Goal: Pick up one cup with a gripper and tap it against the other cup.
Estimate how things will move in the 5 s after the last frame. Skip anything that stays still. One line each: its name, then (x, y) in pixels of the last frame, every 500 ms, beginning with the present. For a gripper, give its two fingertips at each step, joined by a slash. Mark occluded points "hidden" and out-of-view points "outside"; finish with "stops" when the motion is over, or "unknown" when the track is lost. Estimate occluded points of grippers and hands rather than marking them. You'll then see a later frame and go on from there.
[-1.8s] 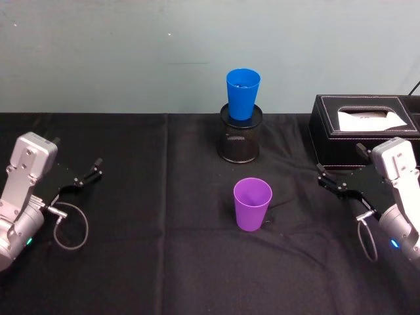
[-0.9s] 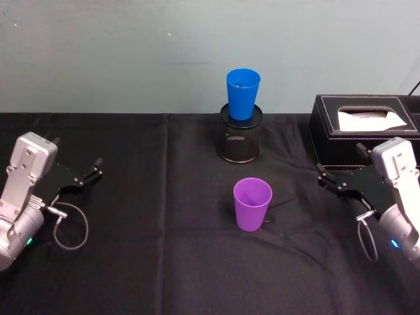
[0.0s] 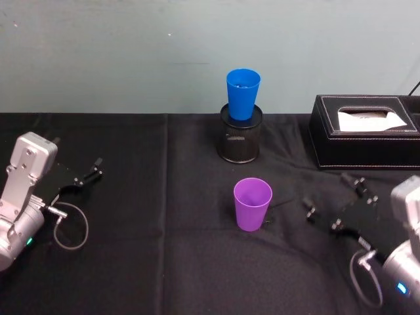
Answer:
purple plastic cup: (252, 203) (252, 203) (252, 203) (251, 203) (251, 202) (252, 186) (254, 149) (255, 141) stops
robot's right gripper: (307, 199)/(343, 175) (261, 223)/(294, 197) (241, 212)/(272, 187) (230, 202)/(260, 179) (229, 201)/(257, 179) (233, 196)/(256, 178) (233, 139)/(258, 122) (233, 133)/(258, 116) stops

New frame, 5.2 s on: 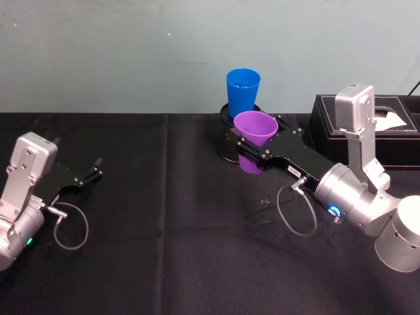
purple plastic cup: (255, 141) (255, 141) (255, 141) (255, 141) (253, 140) (251, 136) (244, 126) (244, 118) (245, 109) (246, 102) (245, 101)
robot's right gripper: (233, 133)/(258, 116) (233, 133)/(258, 116) (233, 133)/(258, 116) (233, 133)/(258, 116) (233, 133)/(258, 116) (232, 126)/(256, 113) (224, 117)/(247, 104) (224, 109)/(247, 97) (227, 98)/(250, 87) (226, 91)/(249, 80) (226, 90)/(249, 79)

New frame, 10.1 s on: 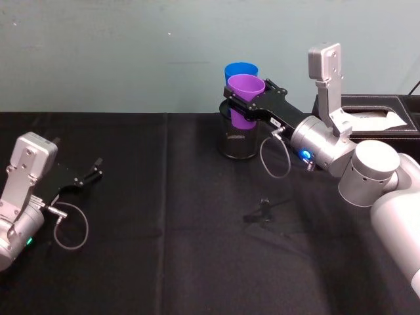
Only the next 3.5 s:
purple plastic cup: (245, 101) (241, 115) (242, 163) (247, 195) (248, 199) stops
robot's right gripper: (226, 90)/(249, 79) (222, 103)/(246, 91) (222, 154)/(246, 139) (228, 187)/(252, 172) (224, 165)/(261, 142) (266, 147)/(307, 133) (287, 162)/(328, 153) (287, 161)/(328, 151)

